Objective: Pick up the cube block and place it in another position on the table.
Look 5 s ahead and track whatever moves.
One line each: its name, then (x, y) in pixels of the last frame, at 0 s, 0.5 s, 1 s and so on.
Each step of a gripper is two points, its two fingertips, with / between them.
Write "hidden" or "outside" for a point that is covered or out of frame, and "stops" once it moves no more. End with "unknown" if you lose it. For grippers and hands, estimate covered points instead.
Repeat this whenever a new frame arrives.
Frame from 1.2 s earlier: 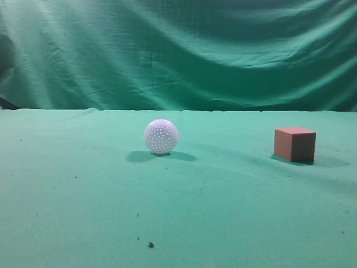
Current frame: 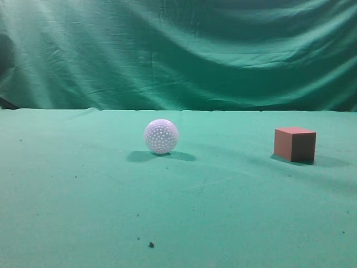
red-brown cube block: (295, 144) (295, 144) (295, 144) (295, 144) (295, 144) (294, 125) (291, 75) (290, 107) (289, 126) stops
black robot gripper: outside outside outside (307, 83)/(338, 87) (283, 137)/(336, 135) (289, 131)/(318, 130) (283, 77)/(310, 76) (275, 98)/(312, 95) (291, 53)/(313, 52) outside outside

